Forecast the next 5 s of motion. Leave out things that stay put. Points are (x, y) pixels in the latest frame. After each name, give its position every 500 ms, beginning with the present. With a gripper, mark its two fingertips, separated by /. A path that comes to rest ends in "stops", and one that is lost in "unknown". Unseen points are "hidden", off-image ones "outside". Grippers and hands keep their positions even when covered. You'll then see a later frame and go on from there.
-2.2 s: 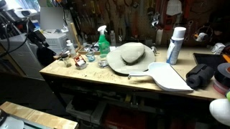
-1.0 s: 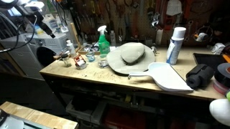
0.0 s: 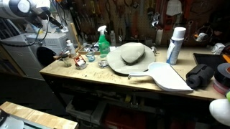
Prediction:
wooden-handled claw hammer: (77, 37) (77, 37) (77, 37) (77, 37) (77, 37) (77, 37) (77, 37) (77, 37) (78, 34) (80, 32) (82, 29)
gripper: (62, 28)/(55, 24) (69, 27)/(61, 25) (69, 26)/(61, 25) (70, 26)/(63, 25) (72, 26)/(64, 25) (74, 26)/(67, 25) (74, 26)/(70, 25) (75, 25)/(73, 25) (75, 20)/(73, 20) (76, 17)/(73, 17) (80, 15)/(77, 15)

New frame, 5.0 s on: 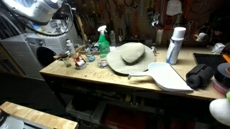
wooden-handled claw hammer: (82, 29) (84, 28) (84, 30) (85, 31) (89, 34) (92, 35) (93, 36) (95, 39) (93, 46) (90, 51) (90, 50)
gripper: (80, 15)/(77, 15) (80, 11)/(78, 12) (80, 11)/(77, 12) (82, 11)/(79, 12) (86, 15)/(83, 15) (90, 16)/(88, 16) (89, 16)/(87, 17) (91, 18)/(88, 19) (92, 23)/(89, 24) (87, 28)/(83, 28) (85, 27)/(81, 28)

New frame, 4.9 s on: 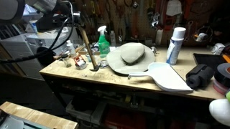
wooden-handled claw hammer: (89, 50) (92, 49) (94, 50) (96, 52) (91, 54) (92, 51) (96, 52) (99, 54) (98, 57) (96, 60) (94, 62)
gripper: (85, 28)/(82, 28) (85, 26)/(82, 28) (87, 28)/(84, 30) (88, 33)/(85, 35) (84, 34)/(81, 35) (84, 31)/(82, 33) (87, 32)/(84, 34) (90, 35)/(88, 37) (88, 39)/(86, 41) (86, 43)/(84, 45) (82, 46)/(80, 49)

